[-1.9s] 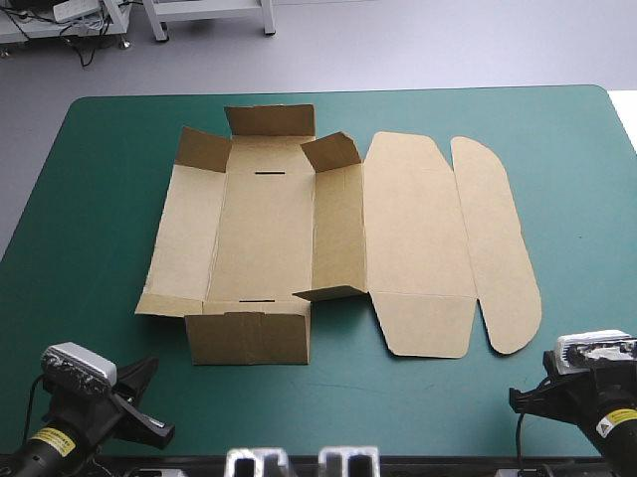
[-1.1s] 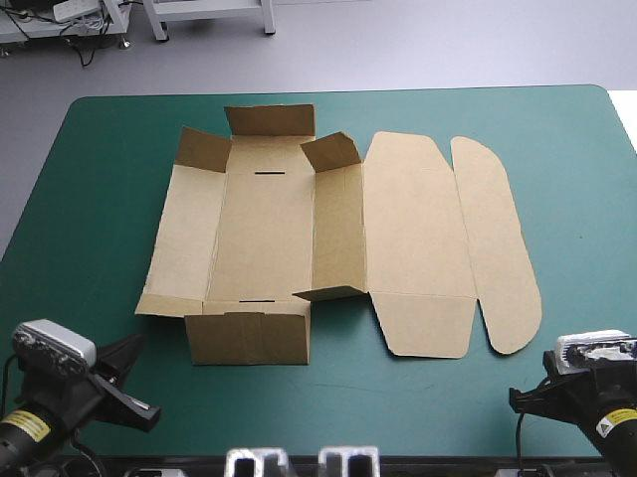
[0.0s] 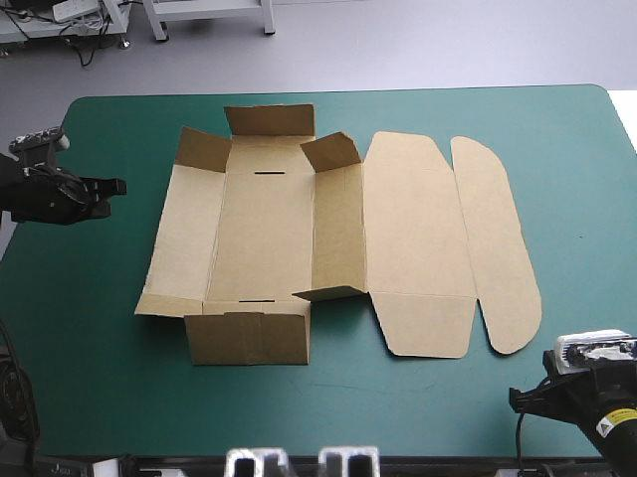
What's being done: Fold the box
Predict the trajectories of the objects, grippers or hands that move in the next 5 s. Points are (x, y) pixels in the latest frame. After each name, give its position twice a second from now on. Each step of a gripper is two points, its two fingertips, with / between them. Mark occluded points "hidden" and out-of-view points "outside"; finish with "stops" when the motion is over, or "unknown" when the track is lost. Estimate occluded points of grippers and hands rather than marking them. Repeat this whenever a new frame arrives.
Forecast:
brown cardboard box: (336, 236) (336, 236) (336, 236) (338, 236) (342, 236) (346, 238) (358, 252) (370, 266) (378, 279) (366, 285) (354, 291)
left gripper: (108, 204)/(108, 212) (124, 213)/(117, 218) (165, 251)/(139, 263) (190, 251)/(165, 263) (206, 252)/(185, 260) (206, 258)/(201, 259) (235, 220)/(231, 220) (264, 183)/(262, 180) (290, 153)/(288, 147) (294, 162)/(293, 157) (298, 172)/(297, 166)
right gripper: (544, 356)/(550, 352) (544, 356)/(550, 352) (544, 356)/(550, 352) (544, 356)/(550, 352) (544, 356)/(550, 352) (544, 356)/(550, 352) (543, 356)/(549, 352) (542, 356)/(548, 353) (543, 355)/(549, 351) (550, 345)/(556, 341) (557, 336)/(563, 331)

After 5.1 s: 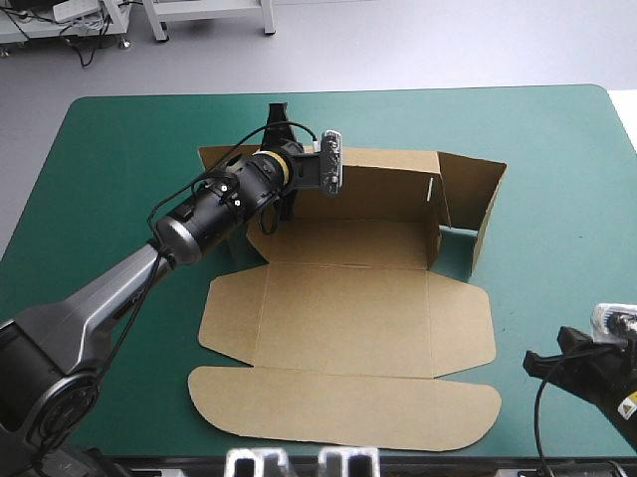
right gripper: (559, 333)/(565, 328) (523, 238)/(528, 233) (487, 145)/(490, 140) (472, 161)/(476, 156) (458, 177)/(462, 173) (448, 202)/(452, 198) (439, 227)/(441, 222) (431, 240)/(434, 237) (425, 238)/(433, 238) (419, 235)/(431, 238) (422, 224)/(436, 224)

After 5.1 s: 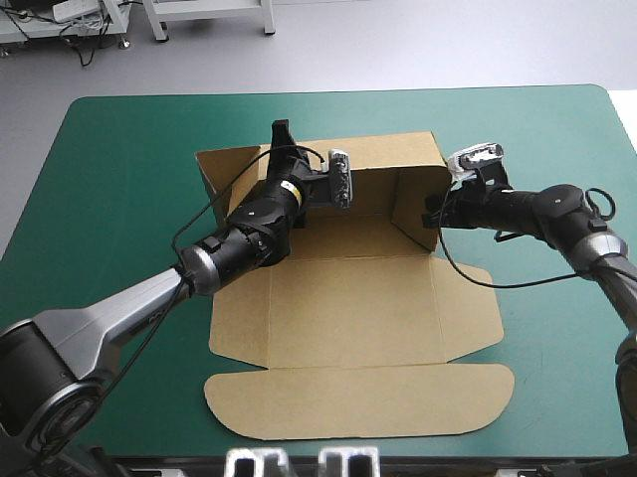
brown cardboard box: (348, 287) (351, 286) (362, 290) (370, 292) (375, 305) (378, 312) (374, 306) (359, 297) (350, 293) (350, 293) (355, 296)
left gripper: (306, 173)/(306, 167) (310, 203)/(307, 154) (329, 213)/(326, 146) (257, 196)/(209, 156) (169, 204)/(133, 180) (115, 234)/(100, 219) (123, 268)/(117, 258) (154, 250)/(150, 244) (142, 227)/(138, 221) (115, 223)/(112, 217) (120, 222)/(118, 217)
right gripper: (423, 221)/(438, 221) (424, 220)/(438, 220) (427, 218)/(440, 218) (432, 215)/(442, 215) (434, 217)/(444, 217) (434, 218)/(443, 218) (430, 207)/(439, 206) (427, 203)/(441, 202) (433, 196)/(450, 197) (438, 193)/(458, 193) (432, 204)/(450, 202)

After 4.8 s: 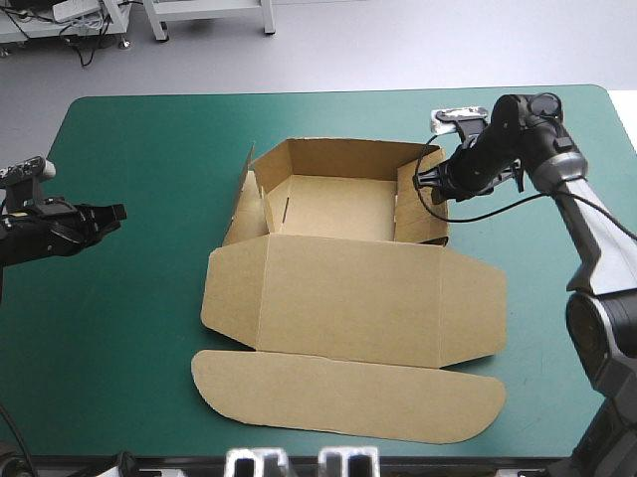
brown cardboard box: (350, 293) (363, 301) (362, 275) (352, 239) (352, 245) (334, 244) (322, 250) (312, 249) (292, 257) (284, 272) (276, 287)
left gripper: (118, 225)/(116, 219) (121, 219)/(119, 214) (130, 209)/(128, 204) (164, 178)/(163, 172) (181, 173)/(180, 167) (183, 173)/(182, 167) (188, 172)/(186, 165) (193, 177)/(191, 170) (193, 190)/(191, 183) (188, 198)/(181, 194) (183, 205)/(170, 204)
right gripper: (435, 202)/(458, 200) (426, 207)/(437, 206) (435, 171)/(445, 170) (457, 131)/(467, 131) (453, 141)/(463, 140) (430, 142)/(440, 141) (406, 146)/(416, 145) (395, 145)/(405, 144) (373, 153)/(383, 152) (368, 170)/(378, 169) (364, 187)/(374, 187)

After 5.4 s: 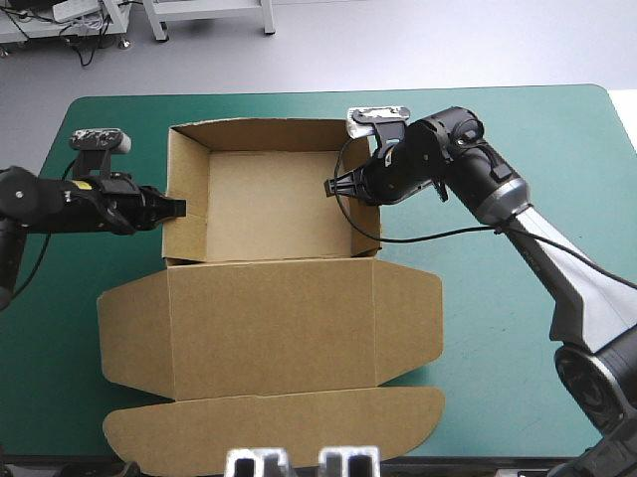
brown cardboard box: (271, 298) (311, 303) (312, 301) (313, 299) (314, 298) (314, 298) (314, 298) (314, 298) (340, 296) (433, 274) (493, 259)
left gripper: (179, 211)/(162, 212) (231, 212)/(217, 210) (248, 212)/(225, 208) (264, 212)/(232, 207) (271, 188)/(237, 184) (250, 151)/(224, 151) (197, 167)/(181, 166) (145, 259)/(135, 252) (127, 340)/(121, 333) (124, 363)/(119, 356) (124, 362)/(119, 356)
right gripper: (361, 200)/(371, 200) (393, 209)/(403, 209) (396, 212)/(408, 212) (397, 215)/(411, 214) (398, 196)/(417, 194) (401, 168)/(426, 166) (403, 169)/(429, 171) (392, 205)/(419, 208) (418, 205)/(428, 205) (520, 186)/(530, 187) (586, 186)/(599, 187)

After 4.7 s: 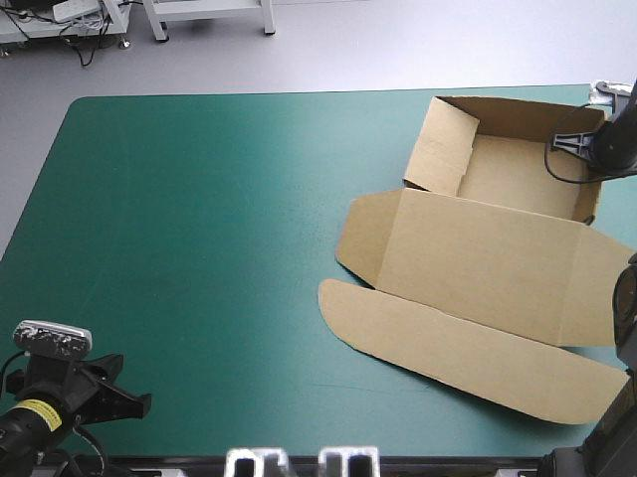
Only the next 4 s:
brown cardboard box: (490, 257) (495, 260) (501, 263) (507, 265) stops
right gripper: (591, 176)/(601, 178) (582, 194)/(597, 194) (573, 212)/(593, 211) (564, 230)/(588, 227) (547, 340)/(573, 336) (545, 354)/(572, 349) stops

